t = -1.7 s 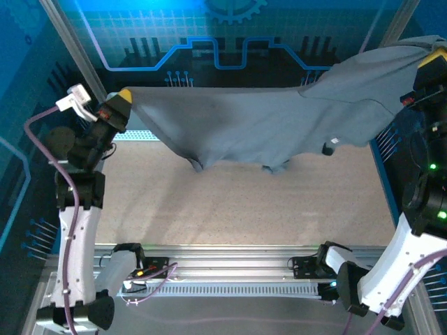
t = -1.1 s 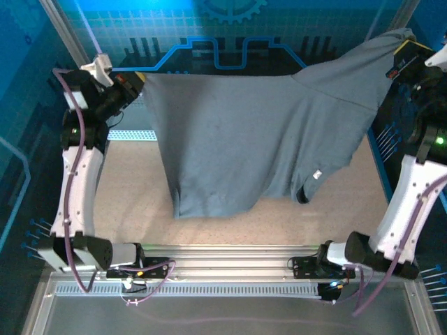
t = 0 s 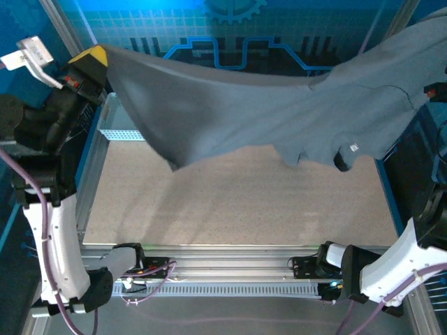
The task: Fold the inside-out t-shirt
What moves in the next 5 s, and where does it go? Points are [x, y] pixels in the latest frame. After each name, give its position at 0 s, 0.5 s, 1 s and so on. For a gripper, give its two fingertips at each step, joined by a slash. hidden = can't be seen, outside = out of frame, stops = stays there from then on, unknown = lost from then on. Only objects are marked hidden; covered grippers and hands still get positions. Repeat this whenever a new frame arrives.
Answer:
grey t-shirt: [279, 105] [267, 102] [257, 89] [265, 45] [272, 123] [257, 162] [258, 169] [258, 169] [260, 170] [264, 173] [265, 173]
robot's left gripper: [100, 47]/[101, 47] [124, 44]/[124, 44] [138, 20]/[138, 19] [134, 5]/[134, 5] [176, 119]/[176, 119] [171, 197]/[173, 195] [160, 196]/[167, 188] [195, 178]/[205, 172] [205, 190]/[216, 184] [202, 177]/[216, 171] [201, 159]/[213, 153]
robot's right gripper: outside outside outside outside [341, 111]/[341, 111] [337, 187]/[340, 190] [344, 168]/[360, 184] [275, 167]/[293, 173] [279, 172]/[296, 180] [295, 157]/[314, 167] [271, 113]/[286, 120]

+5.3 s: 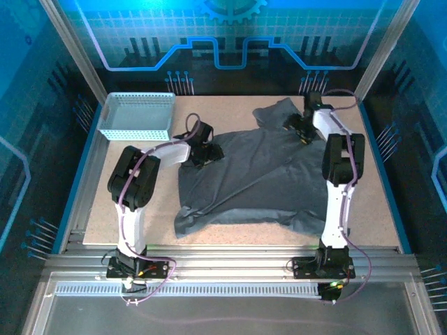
grey t-shirt: [265, 174] [269, 177] [272, 181] [272, 181] [272, 181] [272, 181] [272, 180] [271, 185] [271, 193] [270, 198] [270, 198]
robot's left gripper: [207, 163]/[219, 158] [215, 157]/[229, 153] [197, 153]/[207, 151] [199, 155]/[203, 154] [201, 156]/[201, 156] [204, 158]/[204, 158] [205, 156]/[205, 156] [192, 142]/[192, 142] [195, 196]/[198, 195] [183, 185]/[194, 180] [195, 190]/[205, 189]
robot's right gripper: [287, 129]/[301, 139] [303, 140]/[317, 153] [298, 136]/[314, 147] [294, 134]/[310, 143] [296, 114]/[312, 119] [299, 108]/[312, 112] [302, 111]/[302, 111] [313, 98]/[313, 99] [320, 174]/[321, 175] [330, 188]/[330, 189] [330, 185]/[330, 185]

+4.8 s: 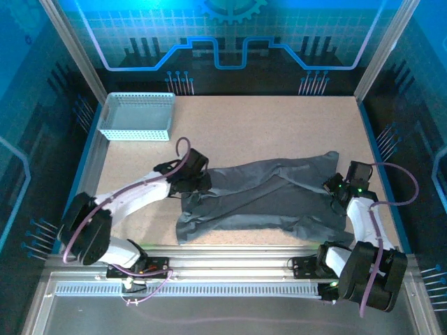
grey t-shirt: [270, 198] [270, 198] [270, 198] [270, 198] [270, 198] [270, 198] [270, 198] [265, 194] [263, 179] [261, 169] [261, 170]
robot's left gripper: [194, 185]/[206, 183] [193, 191]/[202, 190] [186, 188]/[193, 187] [194, 192]/[202, 191] [195, 184]/[196, 184] [193, 188]/[202, 185] [198, 189]/[199, 188] [187, 159]/[187, 159] [181, 134]/[181, 134] [178, 126]/[178, 126] [178, 119]/[189, 113]
robot's right gripper: [330, 185]/[330, 186] [330, 185]/[330, 185] [330, 184]/[331, 185] [330, 184]/[330, 184] [331, 180]/[331, 180] [331, 178]/[331, 179] [330, 179]/[331, 179] [322, 147]/[322, 147] [325, 100]/[325, 100] [318, 80]/[318, 80] [316, 84]/[316, 84]

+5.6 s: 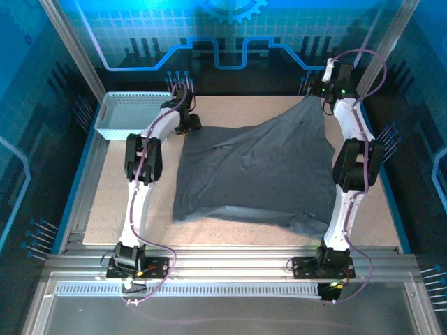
grey t-shirt: [261, 170] [261, 171] [259, 169] [255, 161] [254, 171] [254, 177] [254, 178] [254, 178] [254, 179] [254, 179] [258, 174]
robot's left gripper: [184, 130]/[196, 127] [188, 127]/[191, 126] [180, 124]/[181, 124] [177, 111]/[177, 111] [176, 123]/[176, 123] [171, 145]/[171, 145] [163, 166]/[171, 160] [189, 143]/[198, 138] [183, 158]/[193, 151] [185, 154]/[202, 145] [190, 174]/[205, 165]
robot's right gripper: [315, 84]/[316, 84] [314, 90]/[315, 90] [319, 88]/[319, 88] [317, 85]/[317, 85] [315, 103]/[315, 103] [330, 132]/[330, 133] [326, 157]/[336, 167] [303, 137]/[314, 145] [313, 143]/[322, 152] [313, 141]/[324, 150] [299, 169]/[309, 177]

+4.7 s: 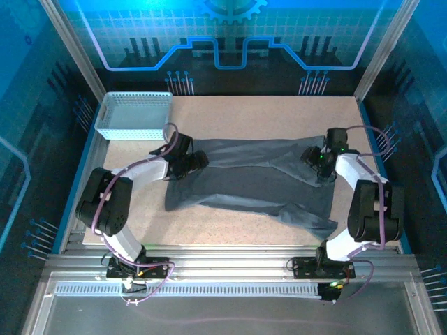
grey t-shirt: [254, 179] [260, 171] [263, 160] [264, 158] stops
robot's left gripper: [187, 170]/[204, 162] [193, 169]/[208, 160] [194, 157]/[210, 148] [172, 194]/[191, 187] [178, 192]/[189, 187] [178, 191]/[188, 187] [181, 183]/[191, 178] [184, 184]/[188, 182] [186, 183]/[186, 183] [185, 179]/[186, 179] [182, 180]/[182, 180]
robot's right gripper: [304, 159]/[315, 167] [302, 162]/[312, 171] [312, 142]/[321, 152] [312, 164]/[323, 174] [310, 172]/[322, 181] [309, 175]/[321, 183] [309, 175]/[321, 183] [317, 179]/[330, 188] [317, 187]/[325, 192] [306, 170]/[307, 170] [310, 167]/[322, 173]

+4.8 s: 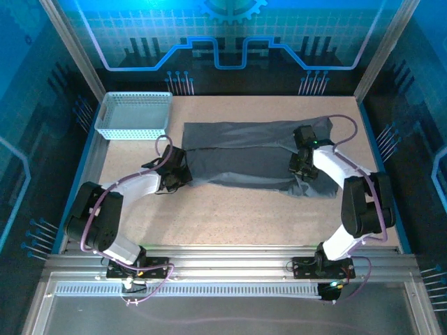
grey t-shirt: [261, 156] [261, 156] [256, 157] [254, 158] [254, 159] [254, 159] [254, 159] [253, 160] [253, 157] [251, 153] [249, 152]
robot's left gripper: [185, 179]/[185, 179] [181, 181]/[182, 181] [175, 181]/[175, 181] [173, 181]/[173, 180] [174, 181]/[174, 181] [174, 181]/[174, 181] [174, 181]/[174, 181] [176, 185]/[176, 185] [171, 185]/[171, 185] [174, 163]/[174, 163] [165, 163]/[173, 156]
robot's right gripper: [295, 170]/[306, 173] [317, 177]/[328, 184] [297, 182]/[309, 187] [301, 179]/[314, 184] [299, 175]/[309, 179] [299, 177]/[303, 178] [309, 170]/[309, 170] [331, 163]/[332, 163] [336, 137]/[336, 137] [327, 109]/[327, 109] [312, 108]/[318, 110]

